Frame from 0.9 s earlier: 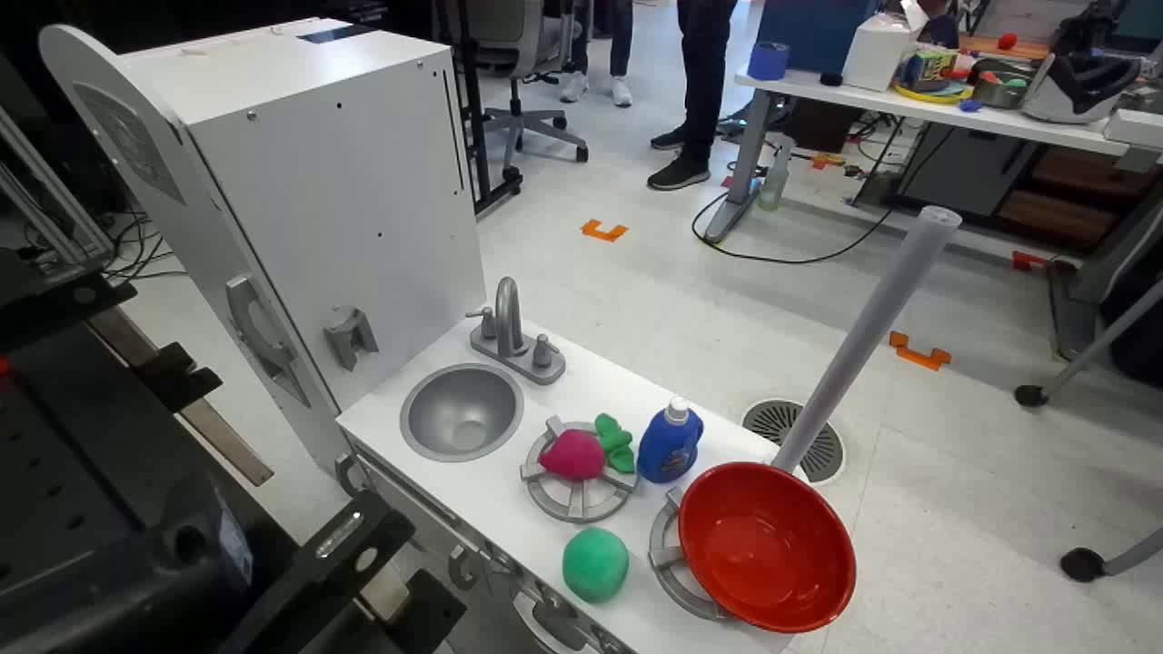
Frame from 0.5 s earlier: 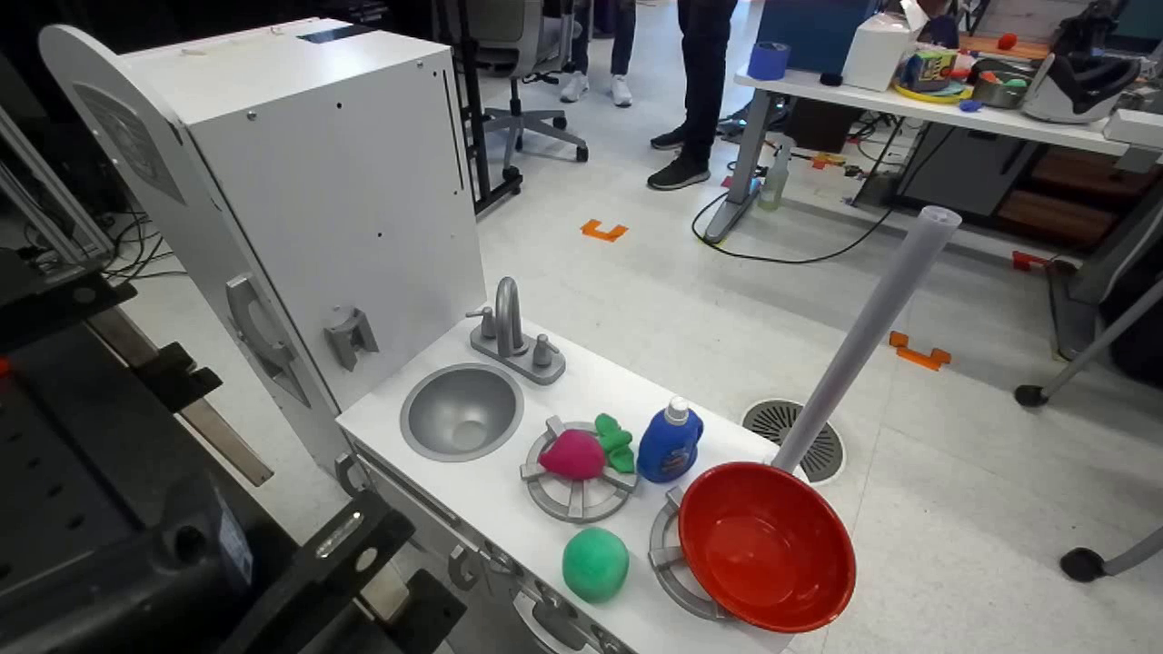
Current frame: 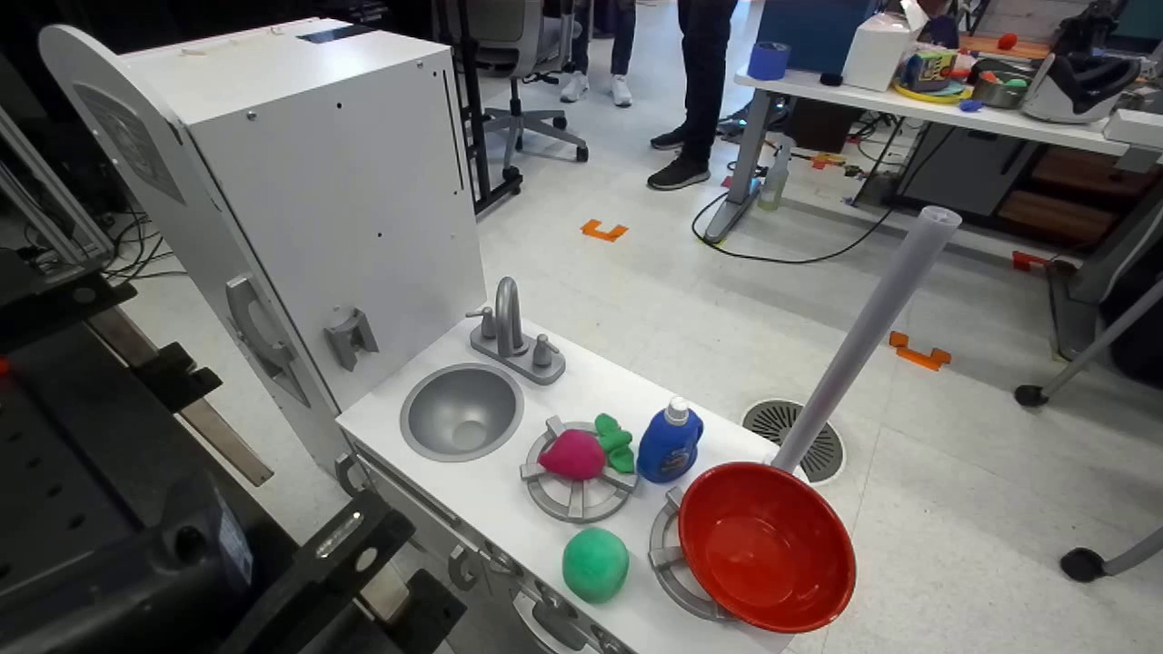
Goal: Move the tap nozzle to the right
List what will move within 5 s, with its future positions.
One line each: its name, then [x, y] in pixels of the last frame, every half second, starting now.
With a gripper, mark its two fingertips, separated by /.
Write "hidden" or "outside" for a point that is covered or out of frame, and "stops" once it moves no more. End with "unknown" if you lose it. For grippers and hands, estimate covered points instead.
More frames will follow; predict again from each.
gripper: outside outside outside outside/[484, 9] [584, 261]/[552, 241] [561, 308]/[524, 285] [564, 353]/[515, 342] [550, 318]/[496, 310] [539, 309]/[482, 303] [555, 312]/[501, 305] [575, 317]/[522, 309]

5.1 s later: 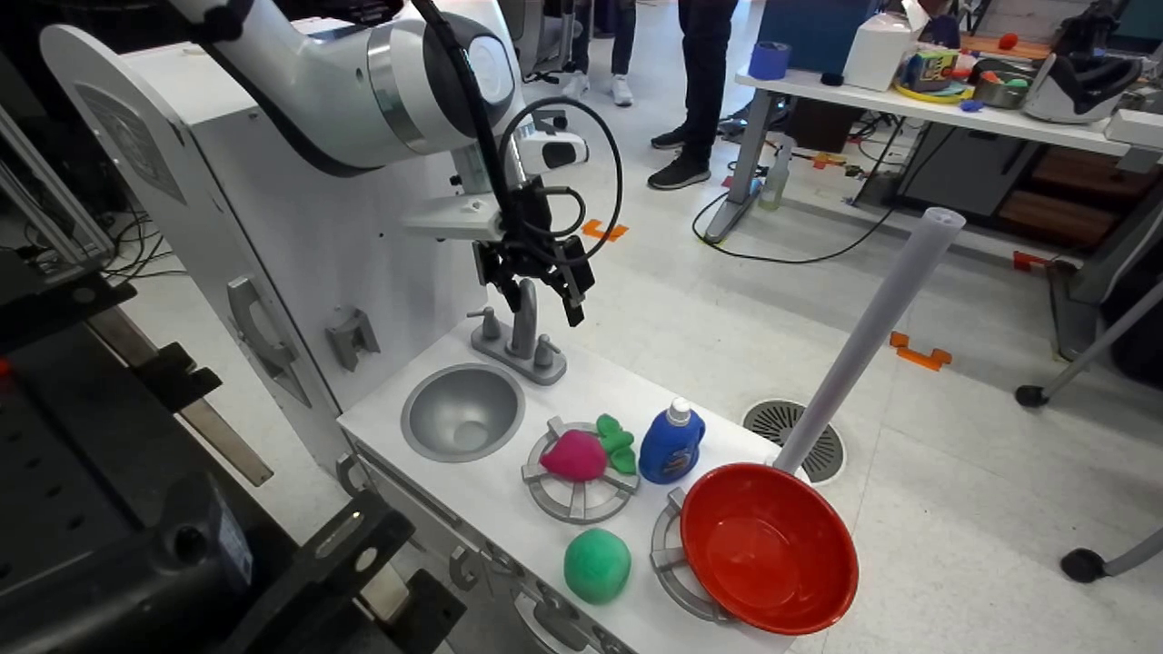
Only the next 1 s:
gripper: [576, 321]/[523, 313] [589, 344]/[539, 334] [584, 339]/[538, 331]

